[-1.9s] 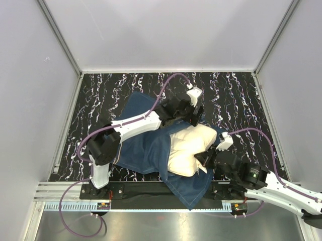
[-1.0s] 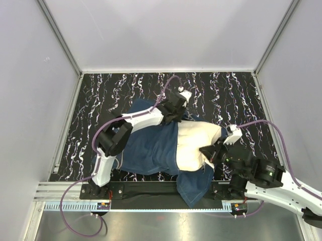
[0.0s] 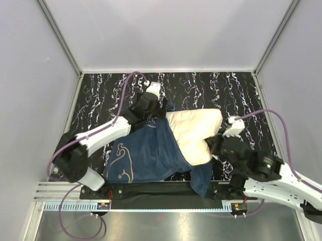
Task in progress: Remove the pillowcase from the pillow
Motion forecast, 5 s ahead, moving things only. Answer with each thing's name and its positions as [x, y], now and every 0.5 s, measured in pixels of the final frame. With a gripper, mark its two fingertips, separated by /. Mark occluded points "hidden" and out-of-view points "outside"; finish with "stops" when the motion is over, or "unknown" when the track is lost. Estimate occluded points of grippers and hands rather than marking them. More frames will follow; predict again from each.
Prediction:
cream pillow: [183, 138] [174, 129] [175, 129] [176, 130] [180, 126] [191, 128] [192, 133] [192, 137] [192, 137] [192, 137] [194, 141]
blue denim pillowcase: [153, 153] [148, 136] [148, 136] [148, 135] [152, 136] [162, 140] [160, 138] [156, 137] [156, 137] [156, 137] [159, 138]
left gripper: [165, 115]/[152, 115] [165, 129]/[162, 146] [165, 138]/[164, 155] [161, 147]/[160, 152] [146, 149]/[145, 153] [143, 148]/[142, 152] [153, 150]/[152, 154] [157, 150]/[156, 154] [150, 147]/[150, 151] [145, 145]/[145, 149] [141, 141]/[141, 145]
right gripper: [206, 141]/[208, 138] [190, 133]/[192, 130] [192, 134]/[194, 131] [192, 135]/[195, 132] [199, 128]/[201, 125] [215, 130]/[218, 127] [207, 134]/[212, 121] [178, 143]/[181, 124] [162, 151]/[160, 133] [162, 153]/[160, 136] [169, 143]/[169, 137]

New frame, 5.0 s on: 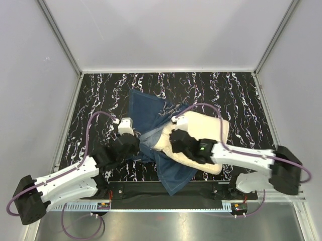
cream pillow: [194, 141] [183, 161] [181, 164] [181, 164] [184, 163] [187, 157] [184, 153] [187, 152] [190, 151] [191, 151] [192, 149]
blue denim pillowcase: [159, 139] [155, 137] [155, 137] [155, 137] [157, 138] [154, 144] [147, 147] [150, 145] [156, 142] [158, 140] [156, 139]
left gripper: [141, 141]/[141, 145] [131, 134]/[131, 138] [131, 133]/[131, 137] [132, 133]/[132, 137] [130, 130]/[130, 134] [129, 121]/[128, 125] [121, 116]/[121, 121] [118, 108]/[125, 125] [129, 124]/[126, 140] [141, 129]/[135, 144] [138, 128]/[136, 132]
right gripper: [170, 142]/[170, 137] [197, 144]/[198, 140] [160, 166]/[155, 152] [144, 170]/[157, 150] [148, 166]/[158, 156] [171, 155]/[176, 151] [183, 150]/[187, 147] [188, 150]/[193, 147] [186, 148]/[191, 146] [186, 148]/[190, 145] [189, 146]/[194, 143]

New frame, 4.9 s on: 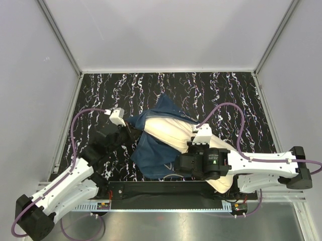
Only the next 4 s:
cream pillow: [191, 150] [195, 144] [206, 132] [217, 120] [228, 119] [226, 125] [224, 125] stops
blue denim pillowcase: [158, 139] [148, 136] [133, 129] [123, 123] [122, 124] stops
left gripper: [141, 131]/[140, 134] [121, 119]/[120, 123] [102, 111]/[101, 114] [93, 108]/[91, 112] [92, 109]/[91, 113] [95, 104]/[92, 116] [94, 104]/[93, 119] [95, 104]/[95, 119] [96, 104]/[96, 119]
right gripper: [187, 147]/[192, 144] [198, 141]/[202, 139] [210, 128]/[214, 125] [215, 109]/[220, 107] [222, 99]/[227, 98] [219, 104]/[246, 98] [221, 111]/[241, 112] [224, 115]/[239, 121] [225, 117]/[240, 123]

